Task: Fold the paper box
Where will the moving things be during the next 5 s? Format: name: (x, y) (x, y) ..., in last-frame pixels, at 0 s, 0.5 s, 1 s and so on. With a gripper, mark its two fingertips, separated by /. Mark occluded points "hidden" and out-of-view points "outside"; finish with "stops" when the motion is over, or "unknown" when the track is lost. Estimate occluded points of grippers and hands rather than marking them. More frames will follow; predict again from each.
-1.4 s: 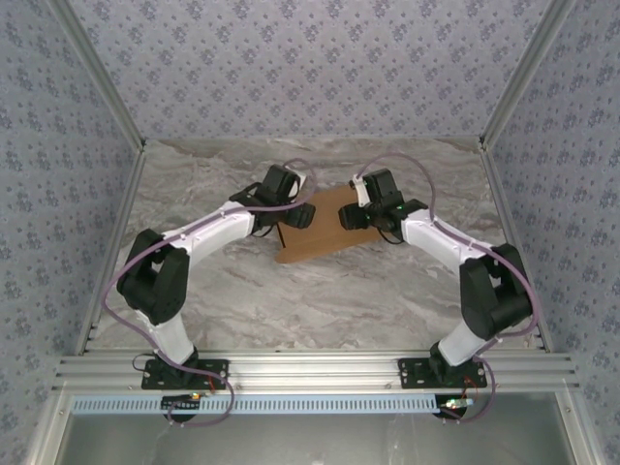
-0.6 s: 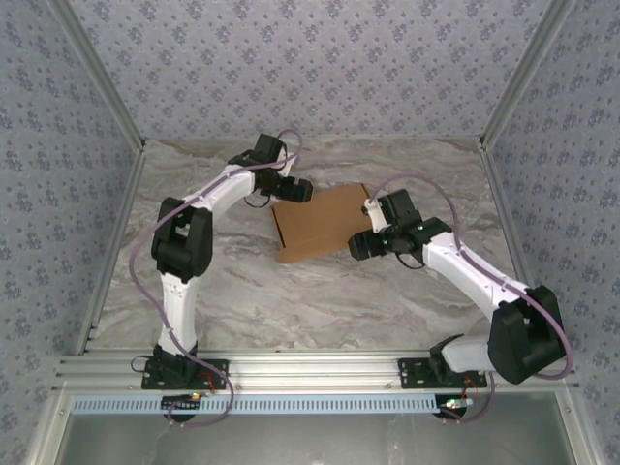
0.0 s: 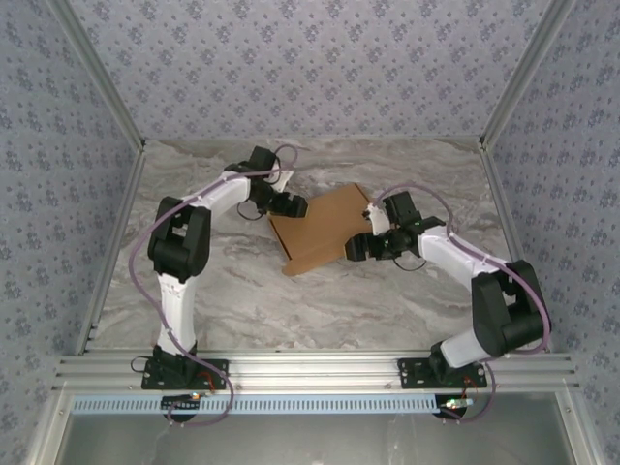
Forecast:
brown cardboard box: (324, 227) (323, 232) (322, 238) (321, 243) (322, 242) (326, 243) (331, 245) (336, 248) (333, 246) stops
robot's left gripper: (282, 213)/(304, 215) (277, 241)/(300, 243) (281, 222)/(305, 224) (287, 228)/(306, 230) (289, 232)/(306, 232) (296, 240)/(311, 239) (302, 244)/(316, 243) (302, 244)/(317, 243) (299, 242)/(313, 241) (299, 240)/(308, 238) (301, 240)/(313, 236)
robot's right gripper: (347, 253)/(367, 252) (357, 230)/(374, 233) (358, 233)/(378, 237) (347, 244)/(358, 249) (344, 240)/(349, 243) (345, 232)/(348, 234) (352, 236)/(358, 239) (364, 240)/(373, 243) (360, 241)/(364, 243) (358, 237)/(361, 238) (358, 236)/(360, 238)

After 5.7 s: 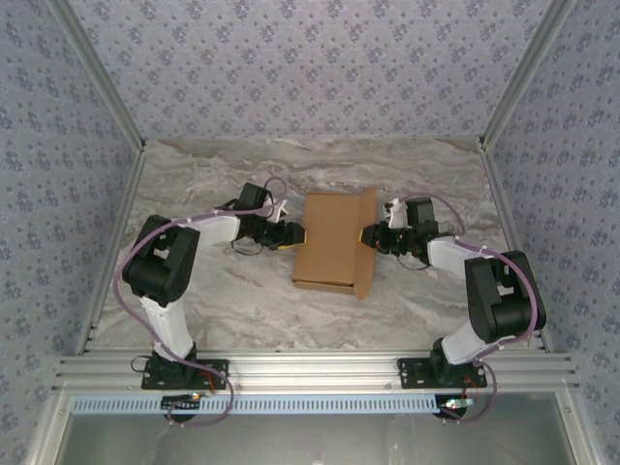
brown cardboard box: (335, 242) (334, 242) (331, 240) (327, 238) (324, 236) (326, 233) (329, 229) (330, 223) (330, 217) stops
robot's left gripper: (295, 244)/(306, 241) (298, 243)/(303, 241) (295, 240)/(299, 239) (292, 238)/(295, 237) (291, 238)/(294, 237) (296, 240)/(300, 237) (301, 239)/(306, 236) (302, 238)/(310, 233) (296, 235)/(311, 228) (268, 225)/(295, 226) (302, 239)/(332, 257)
robot's right gripper: (359, 238)/(361, 239) (358, 238)/(363, 241) (354, 239)/(362, 244) (349, 237)/(352, 239) (344, 231)/(346, 232) (340, 223)/(342, 224) (337, 217)/(339, 218) (328, 207)/(331, 208) (325, 202)/(328, 203) stops

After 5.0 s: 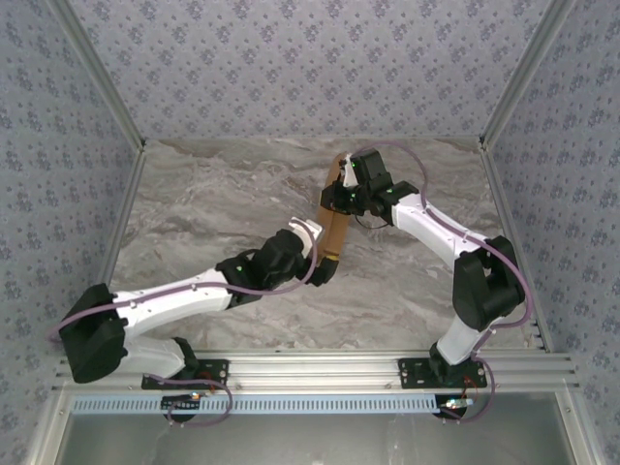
brown cardboard box: (330, 217) (330, 216) (330, 216) (329, 213) (325, 209) (321, 209) (321, 213) (325, 221) stops
robot's left gripper: (301, 239)/(332, 257) (310, 237)/(341, 256) (315, 239)/(334, 252) (306, 238)/(321, 249) (294, 230)/(307, 240) (282, 225)/(290, 237) (277, 221)/(281, 233) (280, 227)/(282, 240) (281, 227)/(282, 240) (281, 223)/(283, 235) (283, 222)/(285, 234)
robot's right gripper: (322, 201)/(325, 202) (322, 201)/(325, 202) (321, 200)/(326, 201) (327, 195)/(337, 197) (352, 183)/(370, 183) (378, 180)/(395, 172) (373, 183)/(385, 169) (372, 188)/(380, 177) (374, 187)/(376, 185) stops

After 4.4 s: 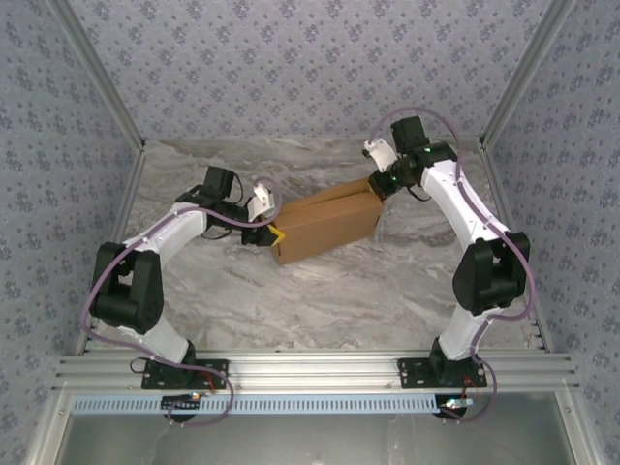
robot's left gripper: (281, 223)/(283, 235) (282, 222)/(284, 234) (283, 222)/(285, 234) (283, 222)/(286, 234) (284, 221)/(286, 233) (283, 219)/(286, 233) (276, 215)/(283, 233) (274, 214)/(283, 231) (263, 209)/(273, 220) (264, 198)/(269, 203) (268, 203)/(269, 204)
robot's right gripper: (374, 186)/(376, 185) (378, 187)/(380, 186) (379, 188)/(380, 187) (381, 189)/(382, 188) (383, 192)/(384, 191) stops

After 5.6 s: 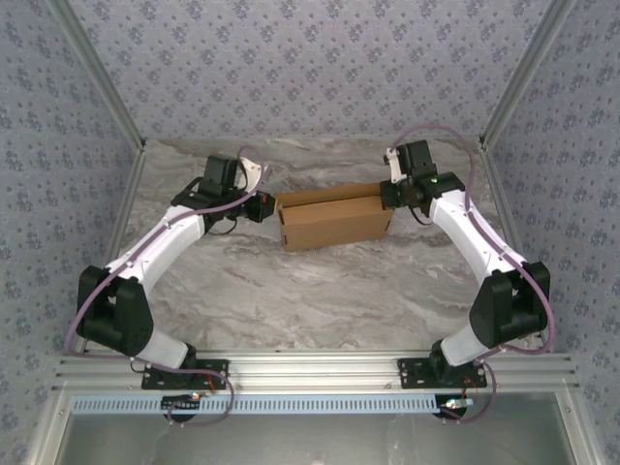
robot's left gripper: (275, 205)/(275, 205) (277, 204)/(277, 204) (279, 207)/(279, 207) (283, 213)/(283, 213) (282, 221)/(288, 220) (265, 215)/(283, 214) (270, 189)/(295, 202) (292, 196)/(310, 223) (296, 203)/(307, 230) (298, 208)/(306, 228) (299, 211)/(306, 227)

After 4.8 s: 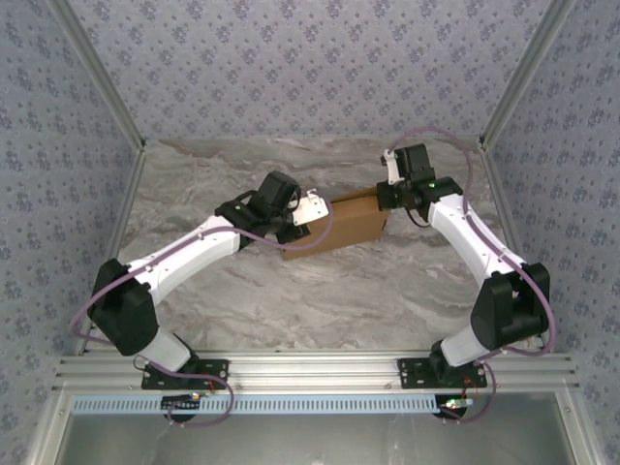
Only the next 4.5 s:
robot's left gripper: (299, 210)/(306, 227) (299, 212)/(305, 227) (299, 213)/(305, 226) (300, 213)/(305, 226) (300, 216)/(306, 229) (301, 217)/(308, 232) (296, 213)/(315, 236) (253, 208)/(276, 207) (273, 226)/(284, 222) (277, 227)/(283, 224)
robot's right gripper: (384, 193)/(385, 193) (382, 201)/(388, 200) (382, 205)/(398, 202) (375, 181)/(391, 180) (378, 196)/(394, 195) (379, 202)/(389, 203) stops

